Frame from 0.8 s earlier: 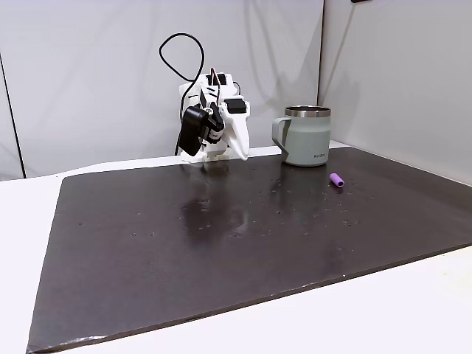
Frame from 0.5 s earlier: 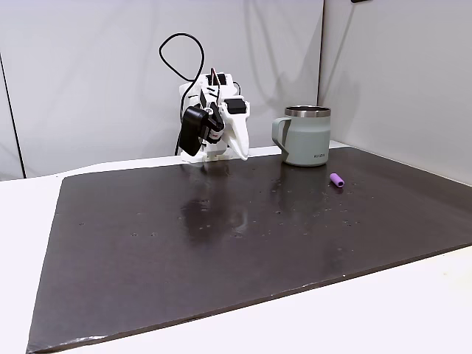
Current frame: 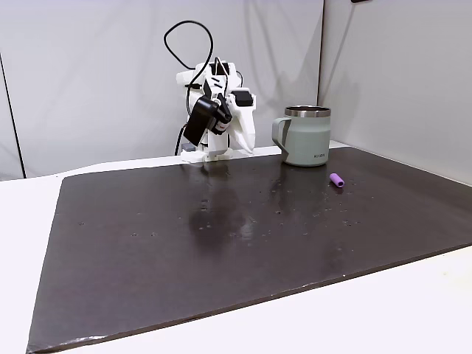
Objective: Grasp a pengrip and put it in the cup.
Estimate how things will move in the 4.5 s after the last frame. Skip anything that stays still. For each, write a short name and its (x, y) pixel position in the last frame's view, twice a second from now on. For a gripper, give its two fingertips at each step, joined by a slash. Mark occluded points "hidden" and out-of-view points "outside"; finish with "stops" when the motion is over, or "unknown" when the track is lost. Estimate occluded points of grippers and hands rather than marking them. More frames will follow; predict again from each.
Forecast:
purple pen grip: (337, 180) (337, 180) (337, 180) (337, 180) (337, 180) (337, 180) (333, 159) (327, 134) (316, 93) (312, 92)
white robot gripper: (250, 153)/(252, 151) (272, 159)/(275, 158) (290, 165)/(302, 164) (308, 171)/(330, 169) (323, 178)/(352, 176) (327, 186)/(354, 184) (327, 164)/(342, 162) (324, 139)/(331, 136) (313, 97)/(321, 95) (308, 96)/(317, 95)

